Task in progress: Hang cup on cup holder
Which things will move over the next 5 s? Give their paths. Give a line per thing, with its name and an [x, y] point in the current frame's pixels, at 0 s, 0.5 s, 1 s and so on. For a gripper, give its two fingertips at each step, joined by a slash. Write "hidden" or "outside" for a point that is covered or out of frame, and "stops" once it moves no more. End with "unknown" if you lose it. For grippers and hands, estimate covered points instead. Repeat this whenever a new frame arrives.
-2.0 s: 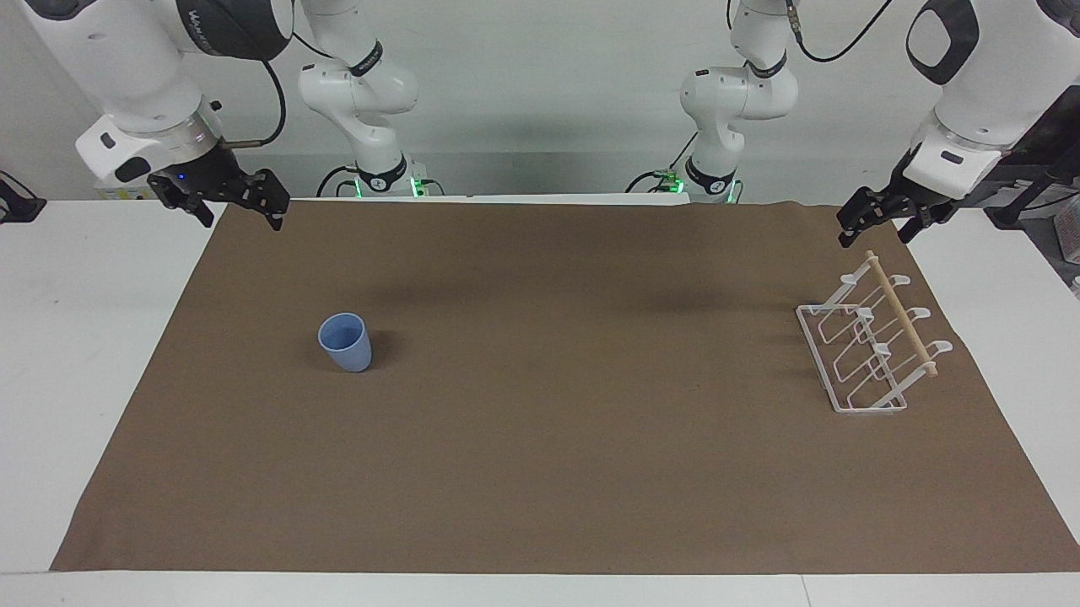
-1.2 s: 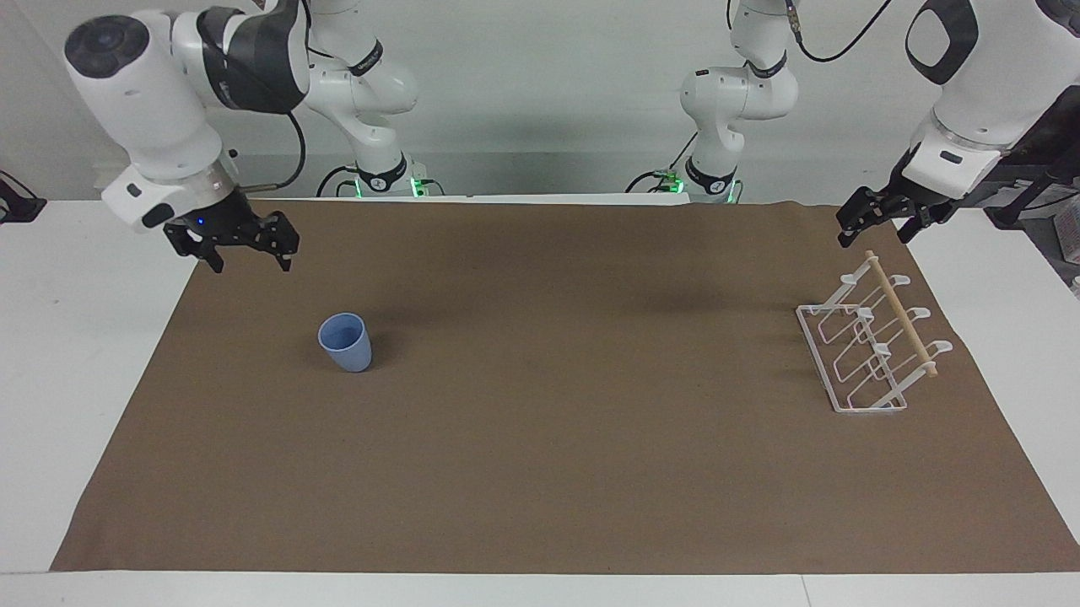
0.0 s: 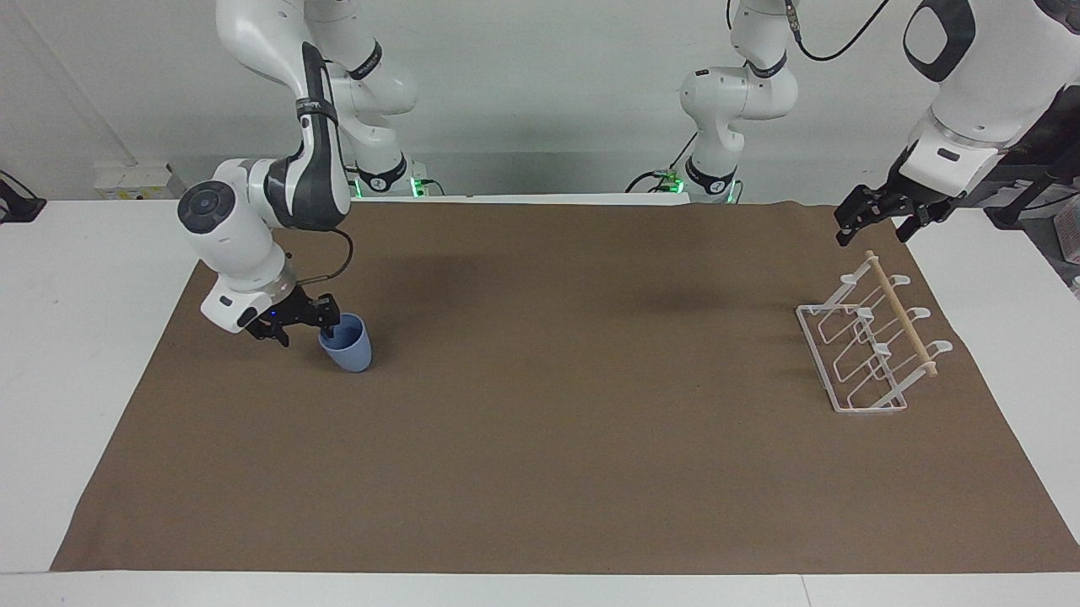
blue cup: [344, 342] [346, 341] [384, 308] [455, 261] [549, 224] [596, 210] [607, 208] [604, 211] [602, 214] [602, 214] [635, 235]
robot's left gripper: [845, 240]/[901, 235] [845, 239]/[901, 235] [843, 238]/[899, 234] [836, 233]/[887, 223] [769, 251]/[790, 223] [689, 254]/[687, 214] [640, 240]/[635, 199] [622, 249]/[611, 207] [615, 246]/[606, 213] [615, 247]/[606, 213] [643, 260]/[632, 227]
robot's right gripper: [289, 342]/[330, 334] [320, 345]/[332, 342] [336, 333]/[339, 332] [433, 272]/[435, 270] [528, 227]/[530, 226] [586, 213]/[588, 213] [589, 215]/[590, 215] [587, 218]/[589, 217] [586, 221]/[588, 220] [571, 224]/[587, 218] [411, 259]/[455, 251]

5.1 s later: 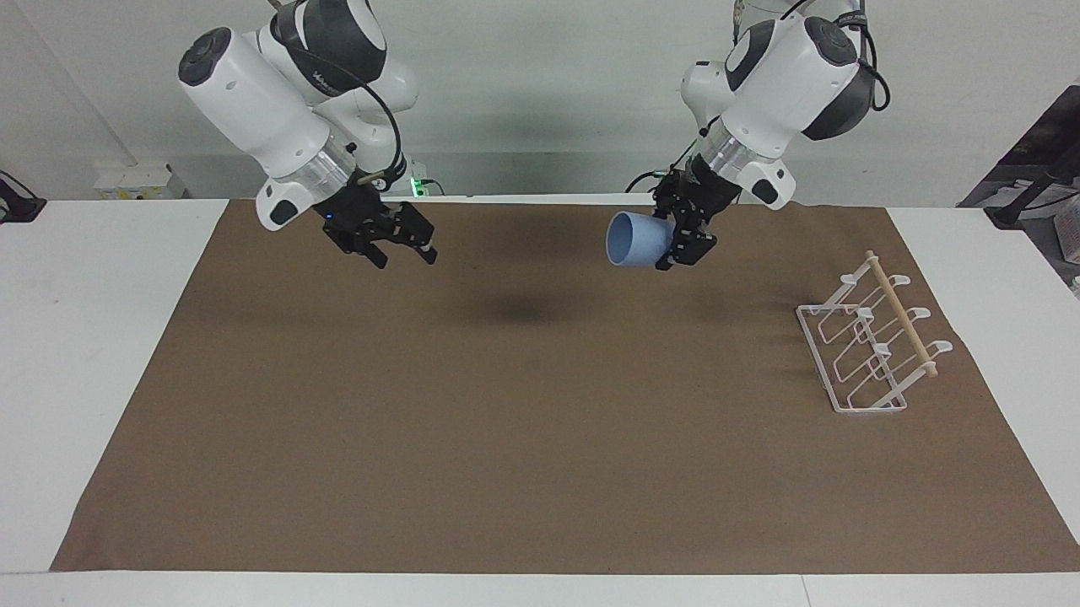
blue cup: [643, 239] [781, 274] [907, 297] [916, 316] [898, 334] [886, 347] [870, 361] [860, 361] stops
robot's left gripper: [662, 267]/[650, 234] [823, 290]/[803, 260] [945, 309]/[924, 277] [951, 328]/[933, 293] [931, 346]/[915, 311] [920, 357]/[906, 321] [917, 362]/[901, 316] [923, 360]/[907, 311] [896, 348]/[894, 296] [853, 328]/[871, 284] [844, 293]/[891, 274]
robot's right gripper: [386, 264]/[432, 260] [244, 238]/[301, 245] [235, 211]/[295, 218] [230, 211]/[291, 217] [221, 210]/[281, 215] stops

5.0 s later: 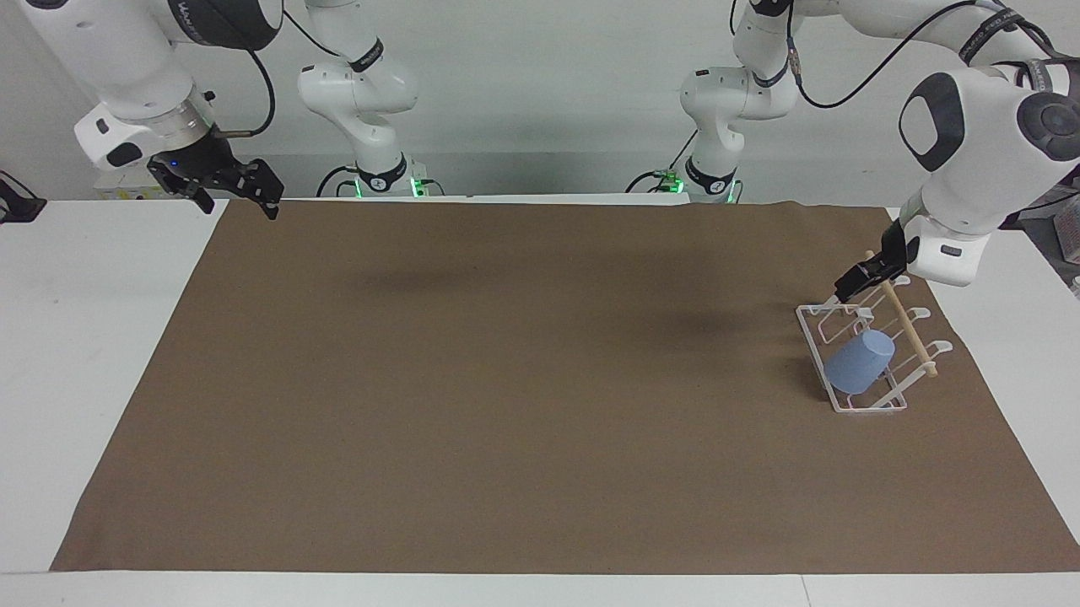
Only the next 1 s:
robot's left gripper: [845, 296]/[890, 274] [847, 281]/[902, 274] [868, 280]/[926, 273]

